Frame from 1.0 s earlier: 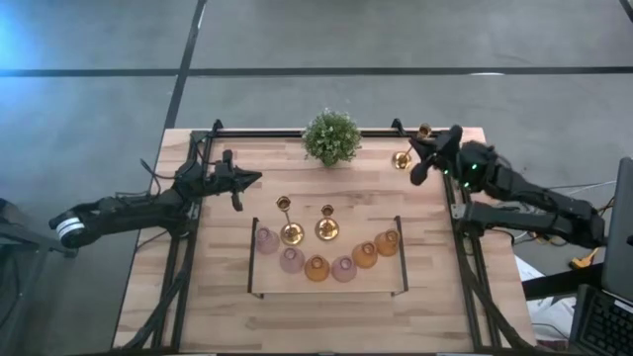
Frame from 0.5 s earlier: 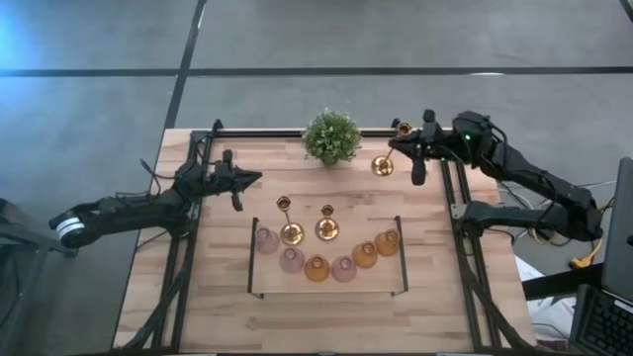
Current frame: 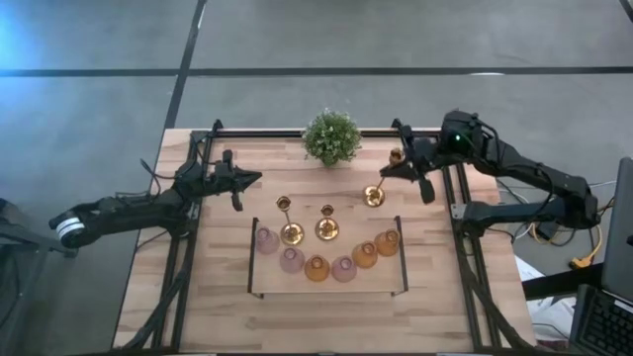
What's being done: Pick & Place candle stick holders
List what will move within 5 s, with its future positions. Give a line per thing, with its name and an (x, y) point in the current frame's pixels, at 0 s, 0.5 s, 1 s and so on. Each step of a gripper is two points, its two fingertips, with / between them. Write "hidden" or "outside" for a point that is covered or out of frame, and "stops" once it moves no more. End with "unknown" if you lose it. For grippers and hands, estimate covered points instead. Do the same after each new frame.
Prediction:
tall gold candlestick holder: (383, 179) (375, 203) (368, 213) (364, 218) stops
robot's right gripper: (379, 173)/(379, 173) (368, 200)/(368, 200) (361, 209)/(361, 209) (360, 217)/(360, 216) (358, 216)/(357, 216) (358, 217)/(358, 217) (358, 217)/(358, 217) (360, 220)/(356, 214) (368, 224)/(359, 213) (392, 215)/(386, 203) (406, 205)/(406, 204)

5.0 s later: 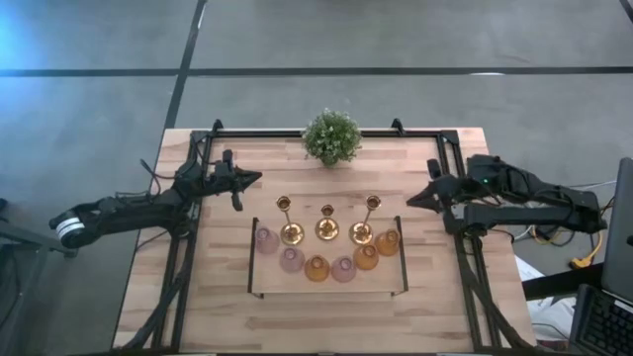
robot's left gripper: (263, 174)/(263, 175) (263, 174)/(263, 175) (263, 174)/(263, 175) (263, 174)/(263, 175) (263, 174)/(263, 175) (261, 181)/(261, 182) (256, 190)/(256, 191) (253, 207)/(253, 208) (252, 219)/(252, 220) stops
robot's right gripper: (406, 205)/(406, 204) (410, 195)/(410, 195) (398, 198)/(398, 198) stops

